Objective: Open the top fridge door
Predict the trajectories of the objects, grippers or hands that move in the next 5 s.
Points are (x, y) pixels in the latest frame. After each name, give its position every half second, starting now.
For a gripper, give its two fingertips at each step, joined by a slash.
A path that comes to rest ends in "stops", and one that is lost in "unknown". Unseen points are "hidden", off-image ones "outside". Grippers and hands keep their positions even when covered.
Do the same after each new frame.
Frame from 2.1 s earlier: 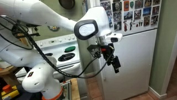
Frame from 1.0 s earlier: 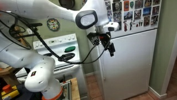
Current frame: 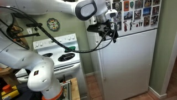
gripper: (115, 42)/(105, 41) (111, 37)/(101, 37) (110, 35)/(100, 36) (105, 30)/(96, 31) (101, 29)/(92, 31) (102, 30)/(93, 31) (101, 29)/(92, 31) (101, 29)/(92, 31) (102, 28)/(93, 30) (101, 29)/(94, 30) (99, 30)/(96, 30)

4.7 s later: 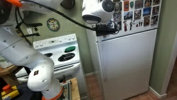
white freezer door with magnets: (126, 17) (126, 17) (126, 17) (127, 17) (127, 17) (128, 17) (129, 18) (130, 18) stops
gripper: (101, 30)/(96, 31) (99, 30)/(96, 30) (100, 30)/(97, 30) (100, 30)/(97, 31) (100, 30)/(97, 31) (102, 30)/(99, 31) (109, 28)/(100, 30) (113, 26)/(101, 29) (117, 25)/(105, 29) (118, 25)/(106, 29) (120, 23)/(108, 28)

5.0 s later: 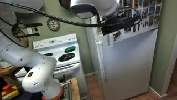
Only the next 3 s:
gripper: (120, 23)/(108, 28) (119, 20)/(106, 26) (119, 18)/(105, 25) (116, 11)/(102, 17) outside/(94, 6) outside/(93, 3) outside/(93, 3)

